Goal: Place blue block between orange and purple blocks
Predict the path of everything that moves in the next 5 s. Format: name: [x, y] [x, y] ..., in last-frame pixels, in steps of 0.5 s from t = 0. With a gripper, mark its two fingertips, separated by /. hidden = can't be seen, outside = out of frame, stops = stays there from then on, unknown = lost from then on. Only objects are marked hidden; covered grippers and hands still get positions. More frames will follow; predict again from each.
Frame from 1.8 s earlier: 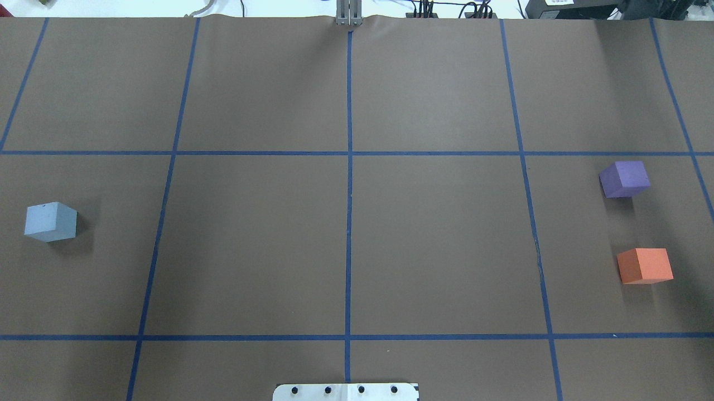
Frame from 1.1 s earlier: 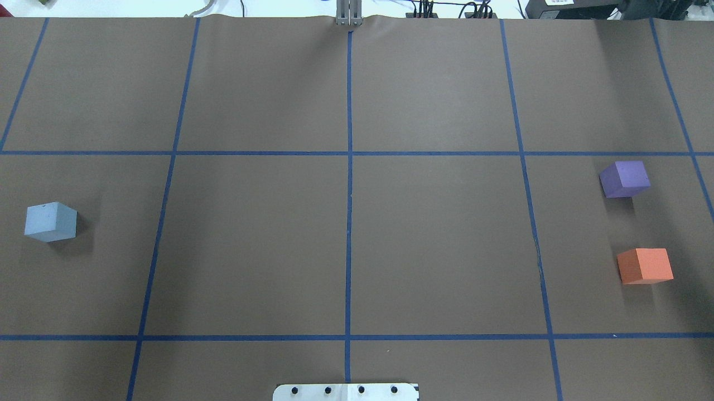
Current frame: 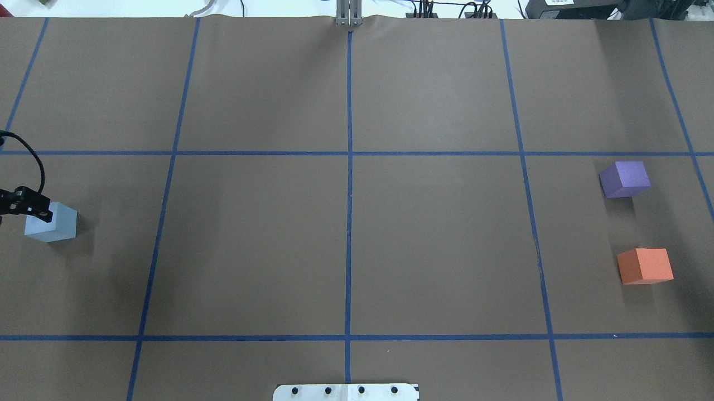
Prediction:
light blue block: [50, 222] [50, 222] [50, 222] [62, 219] [173, 197] [326, 190] [399, 198] [417, 211] [428, 220] stops
robot's left gripper: [1, 222]/[48, 219] [16, 221]/[61, 216] [27, 225]/[71, 221] [47, 228]/[75, 225] [149, 197]/[176, 190] [313, 195]/[341, 189] [410, 207]/[438, 208] [413, 223]/[440, 225] [407, 210]/[450, 212] [344, 169]/[391, 166] [270, 158]/[316, 152]
robot's right gripper: outside outside outside [713, 175]/outside [686, 175]/outside [660, 173]/[695, 169] [647, 173]/[681, 168] [639, 172]/[672, 166] [613, 168]/[648, 166] [516, 176]/[555, 177] [443, 193]/[483, 196]

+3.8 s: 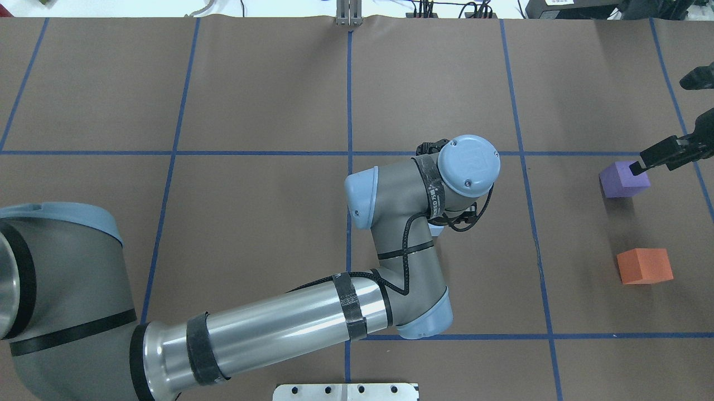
light blue block: [428, 219] [427, 220] [426, 220] [425, 221] [425, 221] [425, 221] [425, 220] [488, 188] [594, 169] [638, 176] [660, 186]
robot's left gripper: [408, 219]/[447, 221] [376, 184]/[422, 184] [285, 158]/[331, 152] [261, 159]/[307, 154] [258, 161]/[303, 156] [255, 165]/[301, 160] [252, 169]/[296, 164] [252, 168]/[296, 163] [249, 165]/[293, 159] stops
robot's right gripper: [631, 171]/[664, 166] [553, 172]/[591, 172] [462, 187]/[502, 189] [421, 204]/[461, 208] [413, 217]/[453, 220] [409, 220]/[448, 223] [409, 225]/[442, 226] [454, 193]/[482, 198] [576, 174]/[604, 177] [640, 184]/[669, 186] [652, 192]/[682, 194]

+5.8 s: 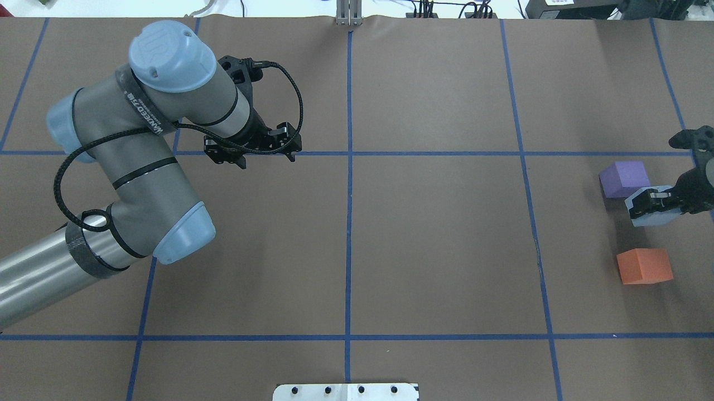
light blue block: [653, 206] [643, 212] [638, 217] stops
robot's left gripper: [247, 164]/[292, 157] [247, 164]/[292, 158] [247, 164]/[292, 158] [247, 164]/[291, 157] [246, 162]/[291, 156] [201, 148]/[246, 144] [56, 136]/[102, 144] outside outside outside outside
robot's right gripper: [633, 215]/[660, 215] [620, 221]/[646, 223] [618, 223]/[644, 225] [617, 227]/[643, 228] [614, 226]/[648, 227] [635, 208]/[675, 211] [699, 179]/outside outside outside outside outside

